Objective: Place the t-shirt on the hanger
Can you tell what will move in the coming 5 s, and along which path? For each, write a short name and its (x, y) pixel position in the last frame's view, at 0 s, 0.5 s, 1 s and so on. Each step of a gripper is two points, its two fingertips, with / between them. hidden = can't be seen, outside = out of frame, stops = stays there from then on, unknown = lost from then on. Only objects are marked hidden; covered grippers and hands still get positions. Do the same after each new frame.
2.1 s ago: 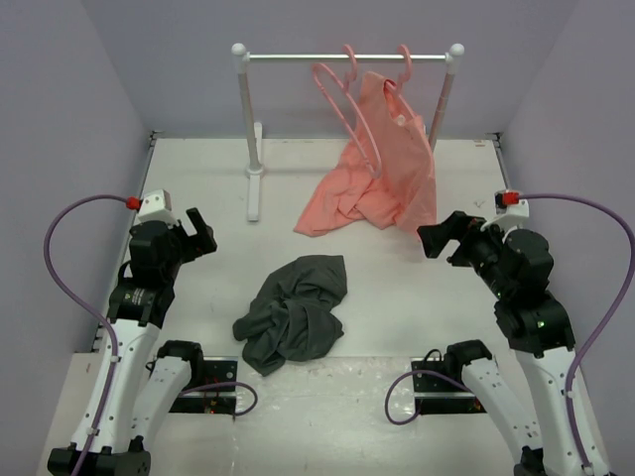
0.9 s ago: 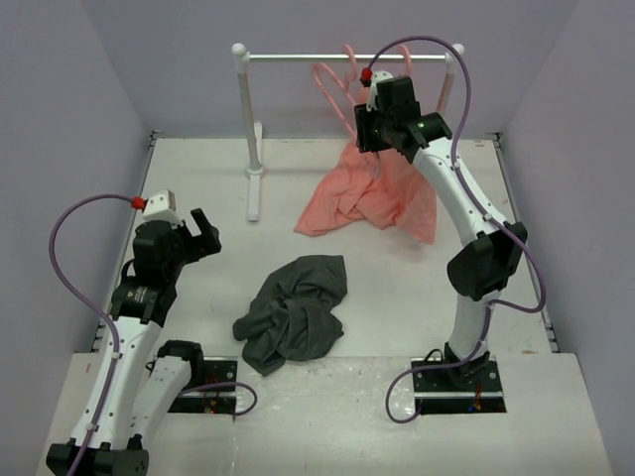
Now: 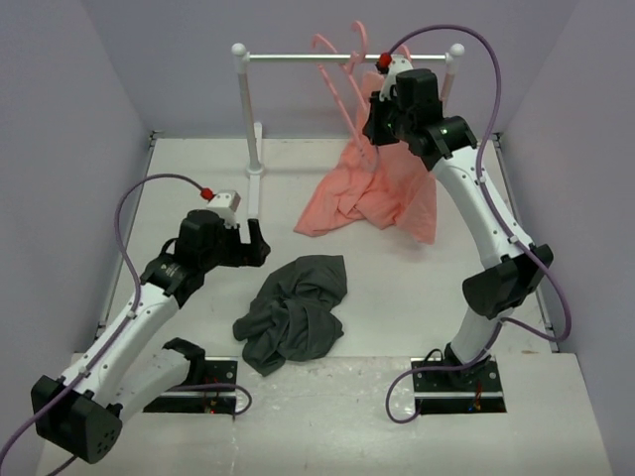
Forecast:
pink plastic hanger: (350, 97) (366, 136) (385, 181) (403, 177) (422, 165) (406, 172) (381, 180) (366, 185) (353, 191) (347, 200) (343, 210)
dark grey t-shirt: (294, 312) (294, 312) (294, 312) (300, 303) (308, 292) (312, 297) stops
robot's left gripper: (235, 246)/(268, 248) (288, 288)/(307, 298) (304, 313)/(304, 313) (304, 172)/(304, 172) (304, 336)/(304, 336) (268, 287)/(294, 291) (254, 297)/(270, 294) (257, 288)/(269, 286) (258, 290)/(271, 288) (258, 298)/(268, 297) (264, 290)/(265, 290)
robot's right gripper: (366, 131)/(368, 131) (401, 219)/(403, 218) (408, 227)/(410, 226) (422, 216)/(424, 216) (434, 211)/(437, 211) (420, 216)/(422, 216) (397, 222)/(399, 222) (389, 225)/(391, 224) (385, 226)/(386, 226) (381, 228)/(383, 228) (377, 237)/(379, 237)

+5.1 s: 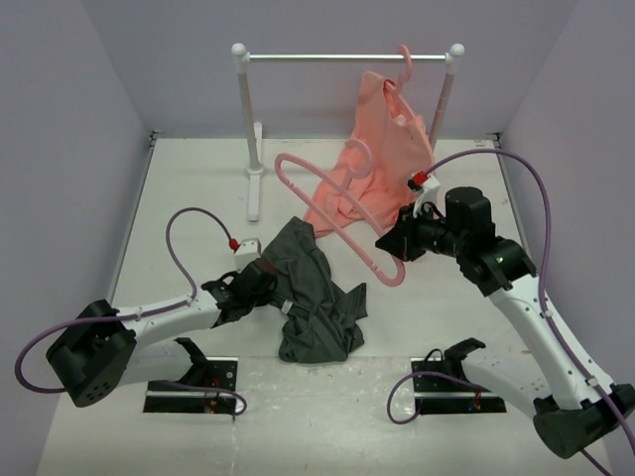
pink plastic hanger: (342, 211) (351, 229) (366, 246) (364, 253) (362, 265) (362, 277) (364, 290) (357, 289) (344, 257) (333, 233) (321, 228)
dark grey t-shirt: (313, 297) (314, 297) (314, 299) (314, 299) (314, 298) (313, 297) (313, 297) (311, 293) (304, 273) (283, 246) (270, 238)
robot's left gripper: (263, 289)/(264, 289) (273, 255)/(273, 255) (294, 264)/(295, 264) (278, 277)/(286, 277) (280, 273)/(280, 273) (288, 244)/(288, 244) (288, 246)/(288, 246) (294, 244)/(295, 244) (296, 210)/(296, 210) (288, 181)/(288, 181) (279, 192)/(279, 192)
robot's right gripper: (378, 242)/(379, 241) (387, 270)/(388, 269) (402, 280)/(403, 279) (396, 286)/(398, 286) (397, 293)/(399, 292) (399, 309)/(400, 308) (400, 323)/(401, 323) (393, 317)/(394, 317) (374, 294)/(374, 294) (355, 260)/(356, 259) (365, 248)/(366, 247)

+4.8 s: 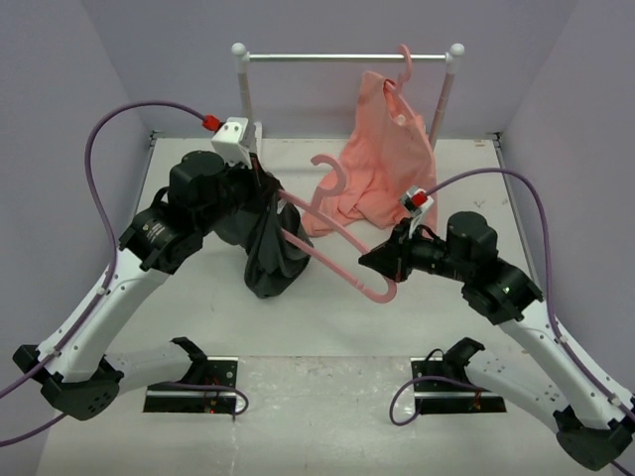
pink plastic hanger: (323, 228) (317, 234) (309, 254) (307, 244) (314, 235) (321, 230) (322, 238) (323, 237) (320, 231) (315, 220) (314, 214)
dark grey t-shirt: (264, 236) (270, 242) (261, 251) (273, 261) (278, 258) (281, 259) (280, 273) (280, 275) (279, 274) (278, 272) (283, 270)
robot's left gripper: (279, 183)/(279, 183) (274, 204)/(274, 204) (295, 219)/(295, 219) (276, 182)/(309, 204) (253, 173)/(287, 201) (275, 168)/(294, 209) (284, 190)/(293, 243) (307, 225)/(308, 236) (310, 235)/(310, 236) (300, 223)/(300, 224) (302, 217)/(303, 218)
robot's right gripper: (361, 257)/(362, 256) (360, 267)/(361, 265) (354, 276)/(355, 274) (359, 262)/(360, 260) (361, 257)/(362, 255) (376, 245)/(376, 242) (389, 241)/(389, 239) (389, 238)/(389, 235) (389, 234)/(389, 224) (408, 214)/(427, 211) (328, 247)/(342, 250)

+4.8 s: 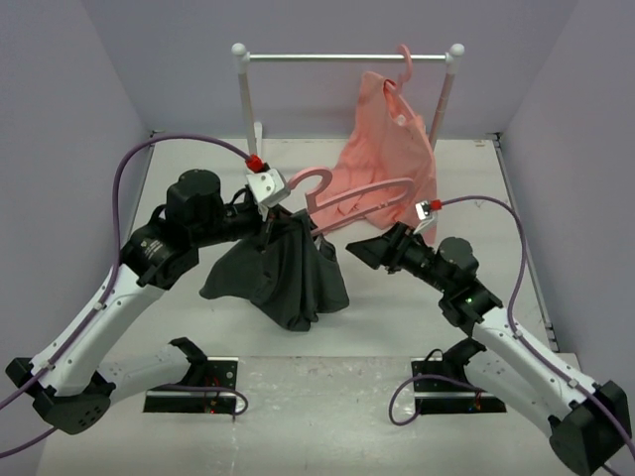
pink plastic hanger: (316, 215) (313, 212) (307, 214) (308, 223) (324, 230) (334, 230) (350, 235) (368, 241) (374, 238) (379, 235) (372, 236)
dark grey t-shirt: (282, 271) (284, 269) (294, 264) (313, 257) (324, 256) (325, 262) (337, 269) (352, 275) (357, 270) (361, 266) (356, 268)
robot's left gripper: (301, 222)/(302, 223) (302, 215)/(302, 216) (287, 226)/(287, 227) (291, 238)/(291, 239) (310, 242)/(310, 243) (322, 237)/(323, 238) (333, 263)/(333, 264) (297, 202)/(316, 239) (255, 217)/(280, 232) (251, 205)/(251, 205) (261, 180)/(290, 195)
robot's right gripper: (349, 245)/(361, 246) (316, 266)/(321, 266) (381, 207)/(381, 207) (411, 184)/(411, 184) (385, 188)/(386, 188) (383, 205)/(405, 193) (343, 237)/(345, 219) (372, 210)/(373, 208) (394, 204)/(395, 202) stops

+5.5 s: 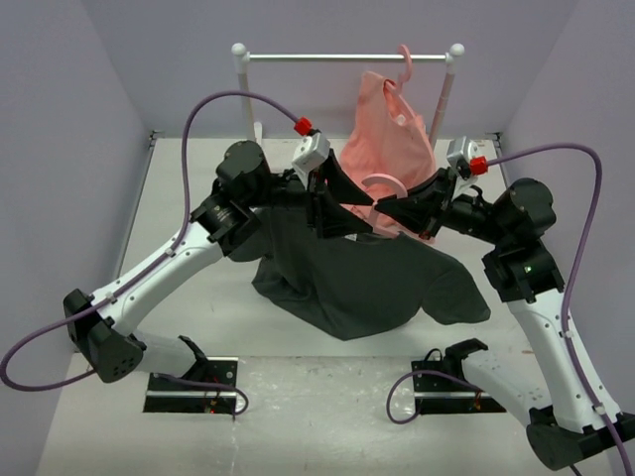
pink plastic hanger: (366, 236) (360, 238) (335, 223) (316, 211) (307, 202) (303, 196) (309, 197) (314, 198) (320, 199) (356, 159) (356, 126)
dark grey t-shirt: (352, 271) (350, 274) (333, 265) (319, 258) (309, 252) (303, 248) (306, 246) (308, 245) (311, 244) (333, 218) (334, 192)
robot's left gripper: (375, 204)/(373, 228) (379, 225)/(379, 226) (354, 206)/(354, 206) (331, 191)/(331, 191) (322, 179)/(322, 179) (319, 176)/(319, 177) (317, 179)/(317, 179) (327, 203)/(327, 203) (331, 187)/(331, 188) (206, 97)/(246, 91) (171, 180)/(215, 179)
robot's right gripper: (377, 203)/(378, 202) (375, 212)/(375, 210) (385, 246)/(395, 221) (395, 236)/(409, 218) (397, 235)/(398, 233) (408, 221)/(413, 218) (421, 215)/(444, 203) (363, 235)/(371, 208) (363, 230)/(364, 228) (383, 202)/(384, 201) (361, 157)/(363, 157)

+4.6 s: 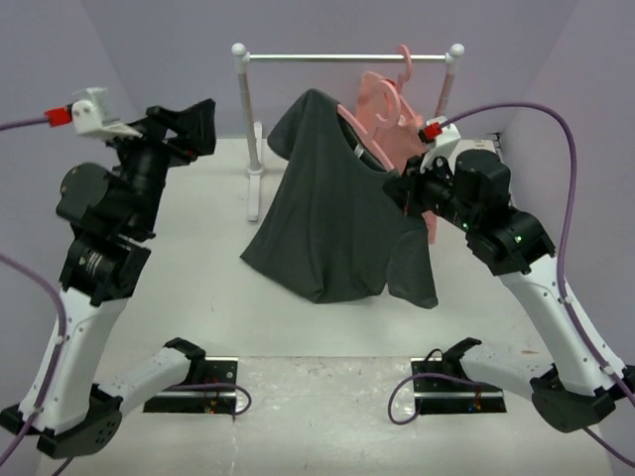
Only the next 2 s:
pink plastic hanger: (368, 145) (351, 119) (338, 111) stops
dark grey t-shirt: (341, 208) (331, 186) (323, 178) (327, 178) (329, 178)
robot's left gripper: (172, 109)/(213, 100) (176, 208)/(218, 208) (179, 225)/(219, 224) (164, 233)/(202, 223) (160, 239)/(198, 227)
robot's right gripper: (387, 185)/(388, 184) (355, 142)/(356, 141) (342, 125)/(344, 125) (327, 148)/(363, 148) (433, 217)/(475, 223)

